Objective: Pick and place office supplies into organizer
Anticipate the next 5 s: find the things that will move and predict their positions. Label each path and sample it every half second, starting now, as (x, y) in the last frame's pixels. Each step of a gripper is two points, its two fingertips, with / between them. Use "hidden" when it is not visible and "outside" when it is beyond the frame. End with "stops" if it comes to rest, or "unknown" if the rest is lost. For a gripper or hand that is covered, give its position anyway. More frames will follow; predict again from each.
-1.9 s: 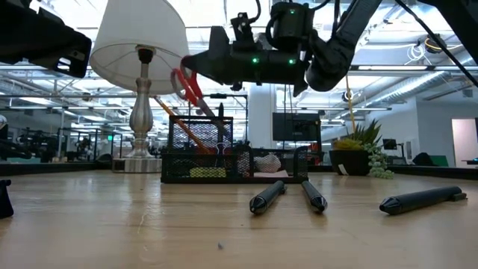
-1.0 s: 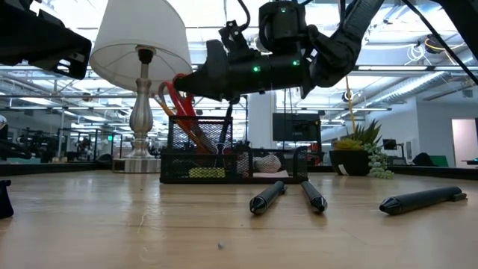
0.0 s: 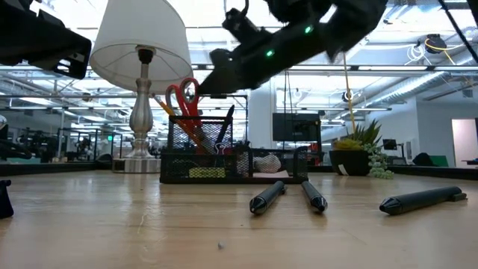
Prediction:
large black binder clip: (3, 197) (3, 197) (3, 197) (3, 197) (3, 197) (3, 197) (3, 197) (6, 194) (34, 187) (97, 174) (151, 163)
robot's left gripper: (81, 41)/(71, 36) (79, 35)/(68, 27) (38, 60)/outside (46, 88)/outside (17, 147)/outside (25, 144)/outside (18, 152)/outside outside (51, 141)/(44, 138) (116, 132)/(115, 131) (164, 131)/(164, 130)
robot's right gripper: (197, 90)/(211, 88) (223, 77)/(233, 78) (249, 108)/(258, 106) (267, 132)/(276, 126) (266, 130)/(275, 125) (265, 129)/(273, 124) (261, 124)/(270, 120) stops

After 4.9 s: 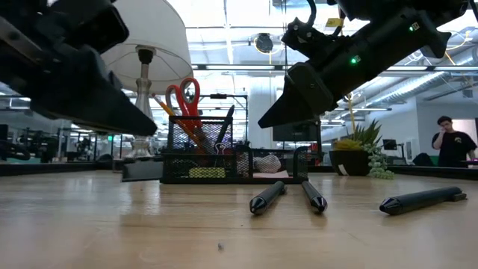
large black binder clip: (143, 164) (184, 160) (206, 121) (205, 127) (203, 138) (204, 141) stops
robot's left gripper: (155, 129)/(154, 129) (190, 133)/(190, 133) (211, 94)/(212, 93) (205, 109)/(206, 109) (201, 117)/(201, 117) (198, 115)/(199, 114) (196, 117)/(196, 116) (198, 113)/(199, 112) (220, 57)/(221, 52) (221, 52)/(222, 47) (220, 51)/(221, 46)
robot's right gripper: (261, 124)/(270, 120) (261, 124)/(270, 120) (261, 124)/(270, 120) (261, 124)/(270, 120) (261, 124)/(270, 120) (260, 126)/(269, 122) (275, 133)/(270, 139) (398, 71)/(363, 97) outside/(464, 169) outside/(444, 172) outside/(430, 195)

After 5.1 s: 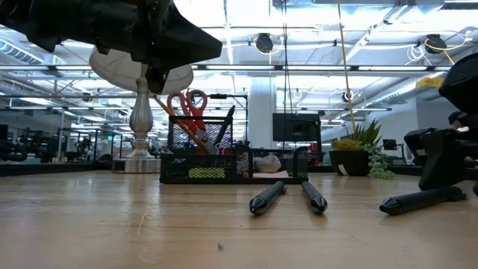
black pen: (422, 200) (421, 200) (418, 201) (408, 198) (396, 191) (391, 177) (366, 151) (341, 123) (315, 90) (289, 57) (263, 36)
black pen: (314, 197) (314, 197) (301, 196) (281, 195) stops
black pen: (267, 197) (267, 197) (263, 197) (257, 197) stops
robot's left gripper: (220, 51)/(221, 46) (220, 51)/(221, 46) (220, 51)/(221, 46) (220, 51)/(221, 45) (220, 53)/(220, 48) (219, 55)/(220, 50) (219, 46)/(219, 41) (218, 51)/(218, 37) (226, 45)/outside (211, 36)/outside (216, 75)/(232, 21)
robot's right gripper: outside/(429, 194) outside/(426, 207) outside/(456, 228) outside (456, 198)/(447, 197) (448, 185)/(440, 184) (429, 155)/(422, 155) (397, 141)/(392, 141) (398, 147)/(390, 146) (359, 77)/(352, 75) (334, 56)/(328, 55)

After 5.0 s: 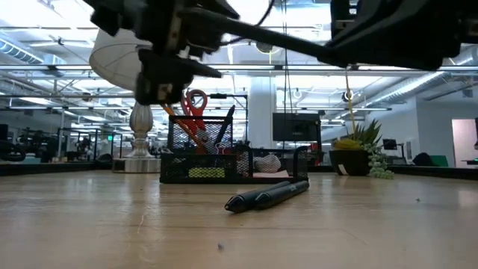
black pen: (263, 36) (246, 41) (217, 52) (219, 58) (222, 63) (227, 72) (232, 82) (232, 86) (214, 69) (194, 55) (199, 77)
robot's left gripper: (216, 75)/(232, 21) (234, 65)/(248, 6) (223, 84)/(238, 29) (234, 62)/(238, 45) (238, 65)/(240, 52) (234, 84)/(235, 75) (245, 85)/(247, 81) (243, 87)/(245, 85) (226, 62)/(228, 60) (195, 43)/(196, 41) (205, 74)/(207, 73)
robot's right gripper: (334, 56)/(328, 55) (318, 56)/(313, 55) (280, 66)/(277, 65) (278, 57)/(274, 56) (275, 54)/(270, 51) (301, 44)/(297, 37) (311, 38)/(308, 32) (311, 41)/(311, 35) (319, 56)/(321, 50) (317, 57)/(319, 51) (315, 59)/(317, 53)

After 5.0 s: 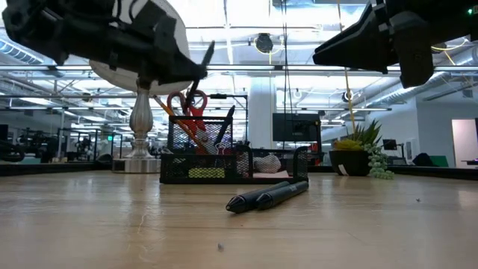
black pen: (199, 77) (209, 127) (211, 137) stops
robot's left gripper: (205, 74)/(207, 73) (208, 89)/(211, 85) (209, 85)/(212, 81) (210, 80)/(214, 75) (212, 74)/(214, 67) (210, 46)/(211, 36) (204, 9)/outside stops
robot's right gripper: (315, 59)/(317, 53) (315, 59)/(317, 53) (317, 77)/(316, 71) (326, 144)/(316, 141) (325, 153)/(305, 149) (320, 190)/(299, 179) (317, 192)/(298, 185) (343, 199)/(322, 195) (356, 190)/(335, 185) (361, 223)/(336, 214) (348, 222)/(340, 219)

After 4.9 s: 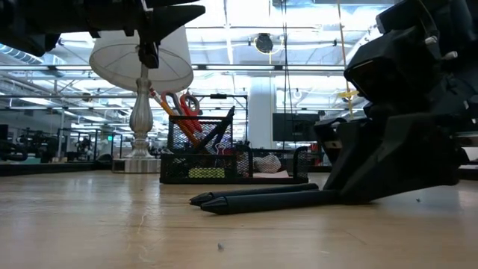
black pen: (282, 201) (278, 195) (260, 91) (230, 29) (195, 19) (184, 22) (183, 23) (183, 35) (181, 42) (179, 36) (184, 32)
robot's left gripper: (205, 7)/outside outside (203, 15)/outside (176, 29)/(177, 10) (172, 33)/(173, 5) (168, 43)/outside (180, 34)/outside (182, 50)/(188, 28) (175, 45)/(177, 35) (157, 27)/(157, 26) (145, 21)/(146, 16)
robot's right gripper: (353, 223)/(339, 218) (338, 195)/(330, 192) (320, 107)/(313, 104) (276, 58)/(272, 54) (241, 42)/(238, 39) (237, 43)/(234, 39) (233, 48)/(231, 45) (236, 53)/(233, 49) (230, 62)/(226, 58) (234, 57)/(228, 51) (234, 47)/(233, 45)

